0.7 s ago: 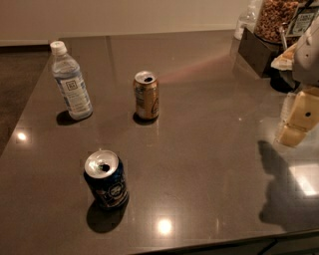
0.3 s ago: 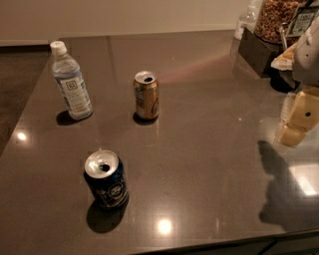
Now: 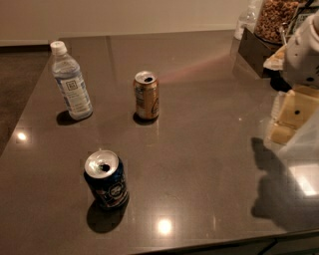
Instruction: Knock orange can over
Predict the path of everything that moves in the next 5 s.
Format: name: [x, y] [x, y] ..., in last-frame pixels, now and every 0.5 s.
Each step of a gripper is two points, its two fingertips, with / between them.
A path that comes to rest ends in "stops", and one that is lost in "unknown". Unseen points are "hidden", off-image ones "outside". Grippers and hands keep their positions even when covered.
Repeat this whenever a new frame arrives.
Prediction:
orange can: [147, 96] [147, 96] [147, 96] [147, 96] [147, 96] [147, 96] [146, 96] [146, 96] [146, 96] [158, 89] [170, 93]
robot gripper: [271, 146]/[265, 65] [227, 134]/[231, 64] [195, 126]/[208, 64] [172, 120]/[188, 65] [157, 115]/[174, 64] [148, 112]/[167, 66] [143, 108]/[159, 70] [139, 105]/[152, 75] [136, 101]/[145, 81] [148, 94]/[156, 74] [160, 98]/[165, 78]

